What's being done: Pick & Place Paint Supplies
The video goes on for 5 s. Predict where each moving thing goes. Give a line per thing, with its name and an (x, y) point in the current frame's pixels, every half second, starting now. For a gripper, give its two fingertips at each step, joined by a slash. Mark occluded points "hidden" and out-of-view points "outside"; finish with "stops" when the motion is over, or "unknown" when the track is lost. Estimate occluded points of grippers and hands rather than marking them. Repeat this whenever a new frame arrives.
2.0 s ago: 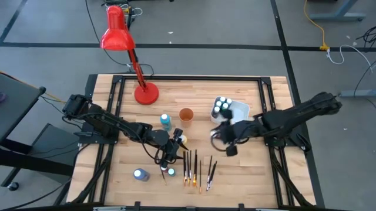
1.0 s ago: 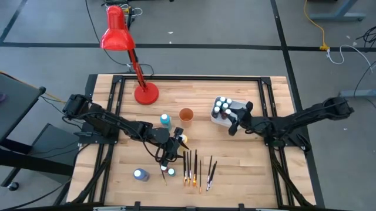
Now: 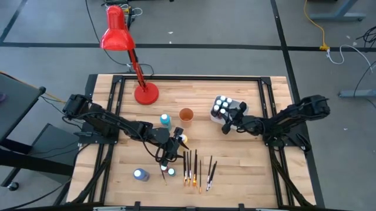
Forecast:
small green paint bottle: (172, 172) (172, 172) (172, 172) (172, 172) (172, 172) (172, 172) (172, 172) (172, 172) (176, 170) (182, 164) (187, 157)
robot's left gripper: (189, 149)/(185, 157) (189, 149)/(185, 157) (189, 149)/(185, 157) (189, 150)/(185, 157) (177, 159)/(173, 165) (177, 165)/(172, 173) (175, 170)/(171, 178) (176, 169)/(172, 175) (179, 169)/(176, 174) (188, 157)/(185, 162) (190, 154)/(187, 159)
robot's right gripper: (219, 112)/(222, 108) (219, 111)/(223, 107) (216, 111)/(219, 106) (198, 132)/(198, 124) (194, 139)/(193, 131) (194, 139)/(193, 131) (194, 139)/(193, 131) (194, 140)/(193, 129) (194, 140)/(193, 129) (199, 152)/(195, 142) (190, 160)/(186, 150)

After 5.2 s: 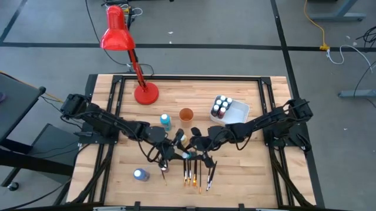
small green paint bottle: (190, 155) (190, 154) (196, 147) (211, 132) (224, 113) (233, 108) (236, 105) stops
robot's right gripper: (188, 160)/(184, 150) (188, 157)/(186, 151) (189, 156)/(187, 151) (208, 138)/(208, 132) (224, 112)/(227, 107) (230, 109)/(234, 106) (232, 106)/(236, 103) (232, 105)/(236, 102) (232, 103)/(237, 100) (232, 103)/(237, 100) (234, 97)/(237, 95)

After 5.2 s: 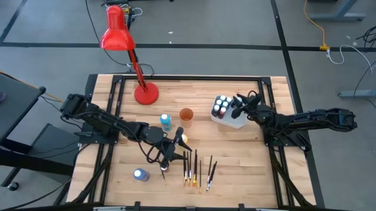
small magenta paint bottle: (164, 168) (164, 168) (164, 168) (164, 168) (164, 168) (164, 168) (164, 168) (164, 168) (164, 168) (170, 164) (186, 155)
robot's left gripper: (192, 151)/(188, 159) (192, 151)/(188, 159) (192, 152)/(188, 159) (192, 152)/(187, 159) (192, 151)/(187, 159) (193, 147)/(189, 155) (185, 152)/(181, 160) (176, 163)/(172, 170) (169, 167)/(165, 175) (170, 165)/(168, 170) (187, 153)/(185, 159)
robot's right gripper: (233, 96)/(237, 94) (233, 98)/(236, 96) (230, 98)/(233, 96) (226, 97)/(230, 95) (226, 95)/(231, 92) (219, 106)/(221, 100) (218, 120)/(218, 114) (218, 123)/(217, 114) (218, 124)/(217, 116) (218, 125)/(217, 116) (209, 138)/(207, 128)

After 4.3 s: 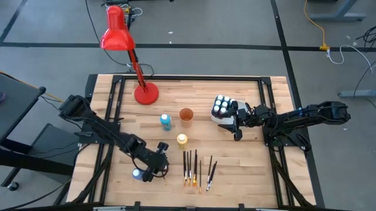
small magenta paint bottle: (164, 168) (181, 158) (188, 153) (190, 150) (194, 146) (207, 135) (221, 124) (229, 116) (232, 113) stops
robot's left gripper: (169, 165)/(166, 171) (181, 159)/(179, 164) (190, 148)/(188, 153) (191, 147)/(188, 153) (192, 146)/(190, 151) stops
robot's right gripper: (218, 125)/(217, 116) (215, 129)/(213, 120) (198, 150)/(195, 141) (190, 154)/(187, 145) (189, 152)/(187, 146) (192, 151)/(190, 145) (209, 131)/(209, 125) (227, 112)/(230, 107) (229, 111)/(233, 107) (227, 109)/(230, 106) (226, 107)/(230, 104)

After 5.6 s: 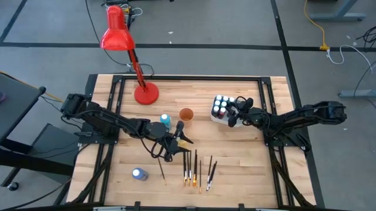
robot's left gripper: (193, 143)/(190, 151) (193, 143)/(190, 150) (193, 143)/(190, 150) (193, 143)/(190, 150) (193, 143)/(190, 150) (193, 142)/(190, 150) (194, 137)/(192, 145) (176, 124)/(177, 133) (171, 125)/(171, 134) stops
robot's right gripper: (226, 107)/(229, 103) (225, 108)/(227, 105) (225, 102)/(228, 99) (226, 101)/(228, 98) (226, 101)/(229, 97) (226, 98)/(229, 93) (214, 112)/(213, 104) (190, 133)/(189, 124) (177, 142)/(176, 134) (176, 143)/(174, 134) (176, 144)/(174, 137)

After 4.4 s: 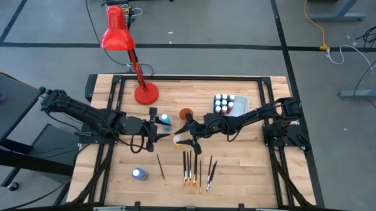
large yellow paint bottle: (178, 141) (179, 139) (179, 138) (204, 122) (228, 105) (243, 96) stops
robot's left gripper: (171, 126)/(170, 134) (172, 127)/(170, 136) (171, 127)/(170, 136) (171, 128)/(169, 137) (172, 129)/(170, 138) (172, 129)/(170, 138) (172, 129)/(170, 138) (172, 129)/(170, 138) (172, 129)/(170, 138) (172, 127)/(171, 136) (167, 113)/(169, 121)
robot's right gripper: (176, 143)/(174, 134) (176, 144)/(174, 137) (176, 136)/(176, 131) (212, 110)/(213, 104) (239, 88)/(243, 86) (242, 89)/(247, 87) (243, 91)/(248, 89) (243, 90)/(249, 88) (238, 84)/(244, 80) (225, 110)/(226, 103) (218, 110)/(219, 103)

